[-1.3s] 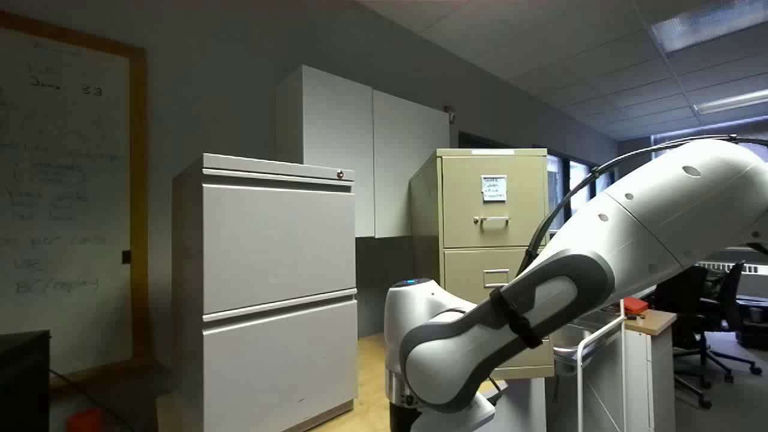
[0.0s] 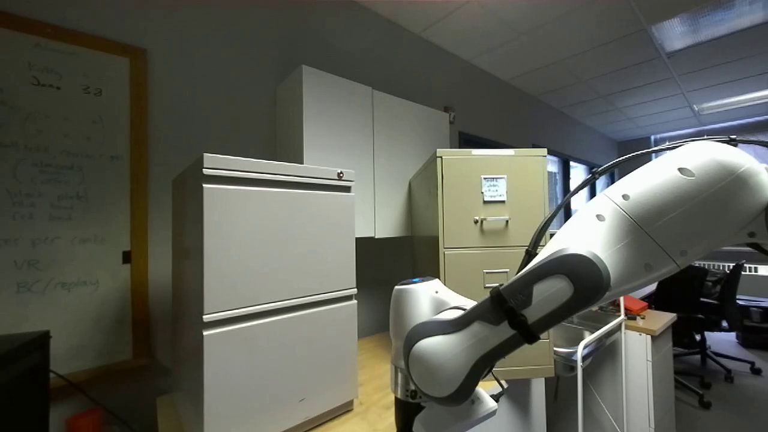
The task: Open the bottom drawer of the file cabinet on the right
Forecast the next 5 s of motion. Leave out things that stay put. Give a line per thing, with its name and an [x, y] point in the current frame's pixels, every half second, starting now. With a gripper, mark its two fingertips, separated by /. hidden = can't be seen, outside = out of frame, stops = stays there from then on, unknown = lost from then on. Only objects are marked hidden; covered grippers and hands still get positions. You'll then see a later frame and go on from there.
gripper: outside outside [482, 413]/[447, 401] [517, 385]/[487, 363] [540, 362]/[514, 336] [538, 367]/[512, 342] [528, 342]/[504, 318] [529, 305]/[513, 280] [523, 310]/[513, 283] [522, 329]/[511, 304] [517, 318]/[506, 293]

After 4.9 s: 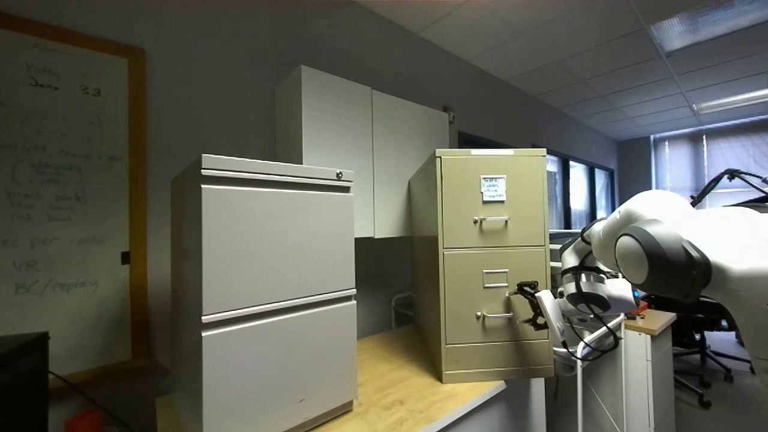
beige file cabinet drawer: [494, 296] [494, 296] [494, 296] [495, 297] [497, 298] [502, 302] [511, 308] [520, 314] [524, 317] stops
gripper: [520, 320]/[510, 295] [507, 326]/[496, 301] [501, 336]/[493, 318] [499, 323]/[497, 320] [503, 323]/[502, 322] [512, 330]/[510, 329] [523, 339]/[521, 338] [534, 349]/[533, 348] [550, 369]/[534, 352] [563, 378]/[537, 349] [576, 357]/[549, 329]

